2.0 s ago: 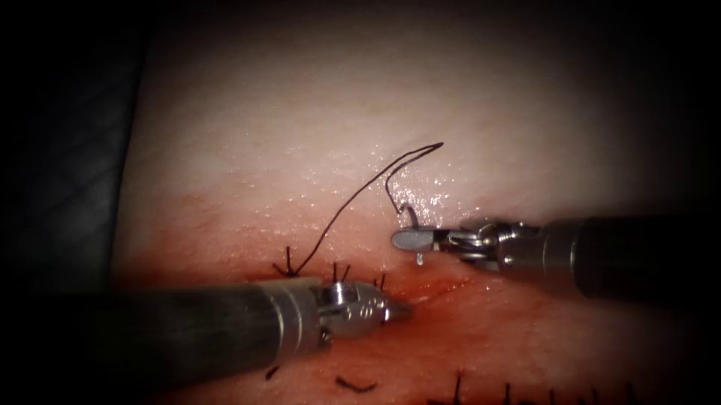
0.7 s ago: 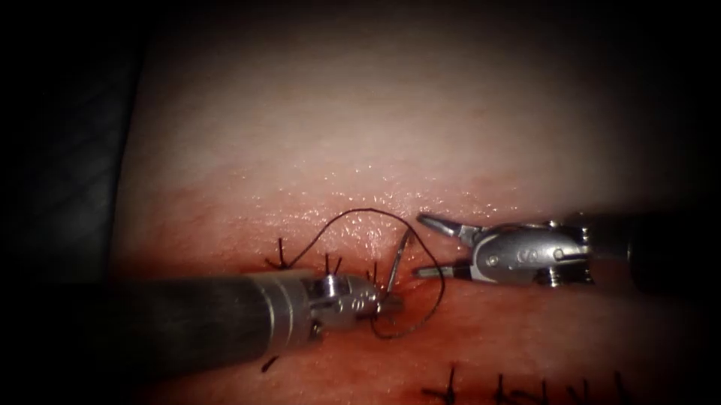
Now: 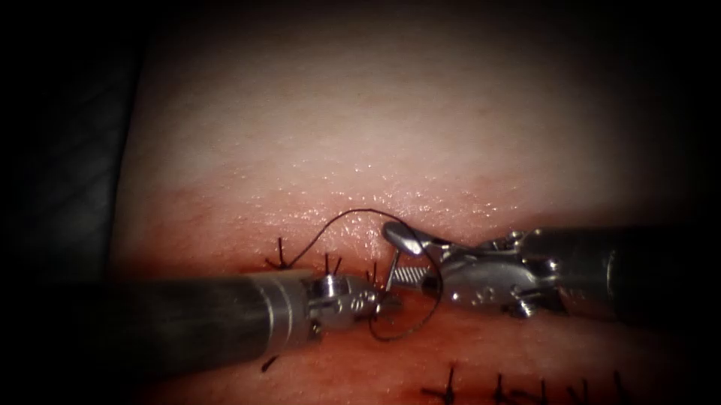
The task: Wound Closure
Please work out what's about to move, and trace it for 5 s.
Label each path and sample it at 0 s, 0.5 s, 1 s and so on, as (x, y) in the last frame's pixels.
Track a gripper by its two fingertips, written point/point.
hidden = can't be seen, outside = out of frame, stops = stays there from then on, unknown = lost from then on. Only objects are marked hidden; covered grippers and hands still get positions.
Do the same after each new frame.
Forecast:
curved suture needle: (391, 276) (390, 256) (403, 219) (420, 216) (416, 232) (411, 253) (406, 274) (404, 279) (404, 274) (404, 270) (403, 267)
black suture thread: (379, 245) (365, 223) (375, 197) (383, 198) (383, 194) (385, 218) (388, 239) (388, 246) (384, 245) (380, 244) (376, 240)
short black suture scrap: hidden hidden (390, 218) (419, 181) (394, 261) (386, 237) (381, 227) (379, 224) (379, 220) stops
right gripper: (384, 227)/(390, 275) (365, 234)/(368, 254) (385, 202)/(383, 232) (411, 181)/(404, 208) (403, 199)/(398, 217) (400, 224)/(394, 242) (397, 241)/(392, 257) (398, 239)/(393, 261) (401, 227)/(396, 263) (404, 216)/(399, 265) (401, 219)/(396, 263)

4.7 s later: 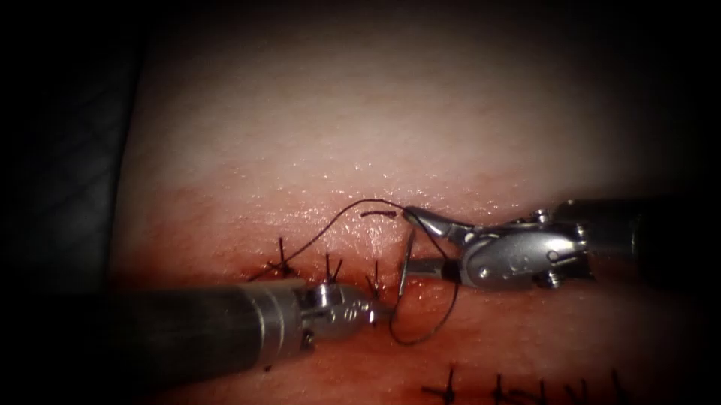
curved suture needle: (404, 268) (403, 266) (404, 266) (414, 269) (408, 257) (408, 251) (408, 248) (413, 221) (416, 212) (417, 208) (418, 204)
black suture thread: (379, 244) (374, 238) (372, 236) (375, 245) (362, 232) (363, 225) (361, 222) (365, 206) (370, 198) (374, 192) (376, 187)
short black suture scrap: (379, 214) (382, 217) (384, 220) (383, 217) (381, 212) (381, 210) (381, 209) (380, 207) (380, 203) stops
left gripper: (398, 309)/(397, 316) (396, 313)/(395, 319) (394, 315)/(393, 322) (393, 316)/(392, 323) (392, 317)/(391, 324) (393, 318)/(391, 325) (392, 319)/(391, 326) (392, 320)/(391, 326) (406, 306)/(406, 314) (424, 290)/(424, 299) (431, 284)/(431, 293)
right gripper: (406, 211)/(400, 266) (399, 223)/(394, 261) (396, 236)/(392, 260) (409, 247)/(406, 275) (417, 230)/(406, 283) (407, 219)/(397, 253) (410, 207)/(394, 248) (398, 208)/(394, 232) (397, 206)/(396, 224) (398, 201)/(398, 220) (399, 196)/(399, 214)

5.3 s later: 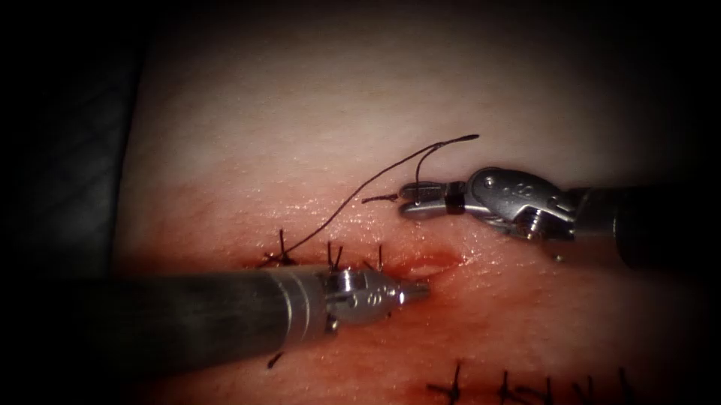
curved suture needle: (417, 199) (398, 186) (386, 195) (384, 197) (383, 197) (382, 197) (392, 220) (432, 211) (418, 193) (411, 210) (412, 233)
black suture thread: (375, 183) (341, 164) (332, 176) (330, 178) (329, 178) (329, 179) (337, 216) (380, 205) (386, 174) (389, 163) (385, 177)
short black suture scrap: (380, 198) (377, 199) (378, 203) (379, 204) (381, 204) (382, 204) (384, 206) (385, 205) (382, 204) (382, 210) (381, 222)
left gripper: (429, 286)/(429, 295) (420, 290)/(420, 298) (416, 293)/(416, 301) (415, 294)/(415, 302) (415, 295)/(415, 303) (415, 296)/(415, 304) (414, 297)/(414, 305) (417, 298)/(416, 305) (420, 296)/(419, 303) stops
right gripper: (400, 191)/(399, 210) (389, 172)/(386, 181) (384, 187)/(368, 237) (384, 184)/(366, 231) (386, 176)/(370, 208) (388, 169)/(373, 186) (384, 188)/(374, 204) (402, 196)/(399, 217) (385, 181)/(382, 200) (381, 195)/(377, 201) (379, 217)/(376, 223)

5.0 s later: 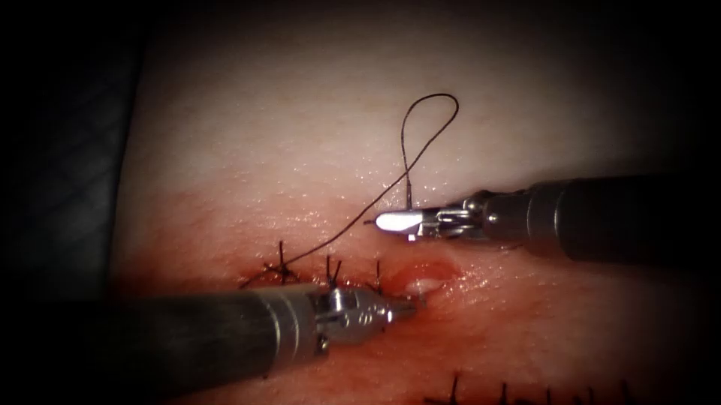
curved suture needle: (412, 233) (408, 256) (412, 263) (416, 269) (419, 269) (421, 263) (421, 260) (426, 274) (450, 288) (432, 182) (434, 101)
black suture thread: (385, 177) (368, 197) (374, 194) (381, 192) (387, 187) (394, 181) (399, 179) (386, 186) (356, 199) (352, 186) (357, 163)
short black suture scrap: (381, 222) (372, 214) (386, 214) (399, 214) (409, 209) (410, 197) (411, 194) (408, 198) (410, 192) stops
left gripper: (425, 298)/(424, 306) (413, 301)/(413, 311) (413, 302)/(413, 311) (413, 302)/(413, 311) (419, 300)/(417, 313) (432, 294)/(425, 315) (437, 291)/(432, 311) (445, 302)/(443, 319) (469, 308)/(466, 324) (454, 229)/(451, 256) (461, 145)/(459, 171)
right gripper: (379, 217)/(376, 223) (374, 200)/(373, 239) (384, 211)/(382, 237) (394, 221)/(392, 236) (417, 217)/(416, 232) (459, 191)/(463, 224) (474, 187)/(478, 227) (468, 199)/(472, 238) (461, 214)/(464, 251) (462, 228)/(463, 268) (471, 233)/(471, 277)

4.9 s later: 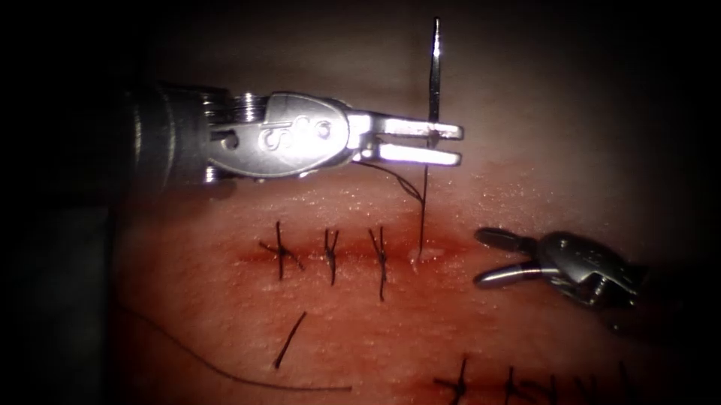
curved suture needle: (435, 90) (429, 145) (424, 201) (421, 235) (422, 237) (432, 252) (449, 250) (459, 256) (463, 271) (456, 271) (445, 252)
black suture thread: (360, 163) (345, 163) (330, 163) (322, 163) (323, 163) (328, 163) (324, 164) (321, 166) (320, 169) (314, 171) (308, 172)
short black suture scrap: (409, 190) (408, 189) (407, 188) (407, 187) (408, 187) (408, 188) (408, 188) (407, 188) (405, 188) (400, 187) (393, 189)
left gripper: (463, 133)/(461, 160) (453, 194)/(450, 217) (442, 256)/(440, 275) (437, 292)/(435, 309) (439, 295)/(437, 312) (424, 249)/(423, 334) (428, 255)/(428, 300) (426, 261)/(425, 275) (414, 257)/(412, 266) (406, 250)/(403, 256) (396, 250)/(393, 257)
right gripper: (474, 234)/(474, 280) (459, 231)/(460, 266) (443, 228)/(446, 252) (424, 226)/(425, 245) (402, 218)/(397, 236) (407, 220)/(404, 230) (425, 204)/(423, 216) (436, 204)/(434, 218) (440, 217)/(438, 234) (434, 217)/(432, 233) (427, 197)/(424, 214)

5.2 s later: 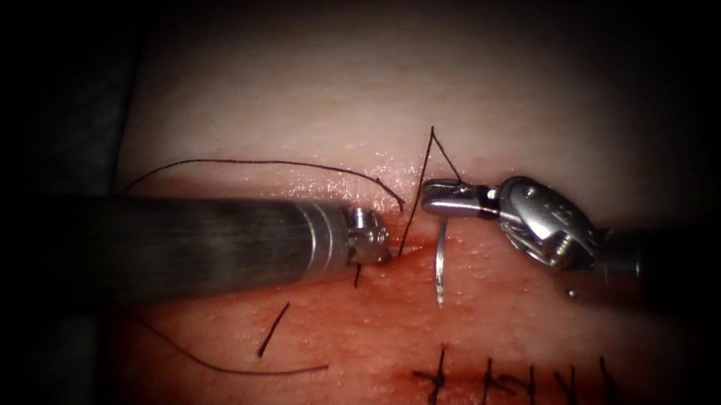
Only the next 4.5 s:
curved suture needle: (443, 241) (428, 229) (411, 213) (405, 216) (404, 232) (413, 218) (416, 208) (414, 206) (414, 208) (413, 213)
black suture thread: (305, 172) (300, 170) (294, 169) (294, 170) (298, 171) (294, 166) (290, 166) (288, 168) (289, 173) (287, 178)
short black suture scrap: (390, 190) (380, 187) (376, 187) (374, 187) (378, 186) (390, 186) (393, 189) stops
left gripper: (391, 253)/(388, 260) (397, 247)/(393, 255) (394, 246)/(391, 253) (391, 246)/(388, 253) (387, 240)/(386, 255) (380, 234)/(387, 281) (418, 286)/(423, 326) (411, 306)/(414, 341) stops
right gripper: (425, 187)/(422, 205) (413, 174)/(411, 191) (399, 162)/(395, 180) (397, 167)/(391, 185) (394, 198)/(388, 215) (394, 182)/(390, 198) (396, 165)/(394, 179) (394, 166)/(391, 178) (393, 171)/(390, 180) (391, 178)/(389, 186)

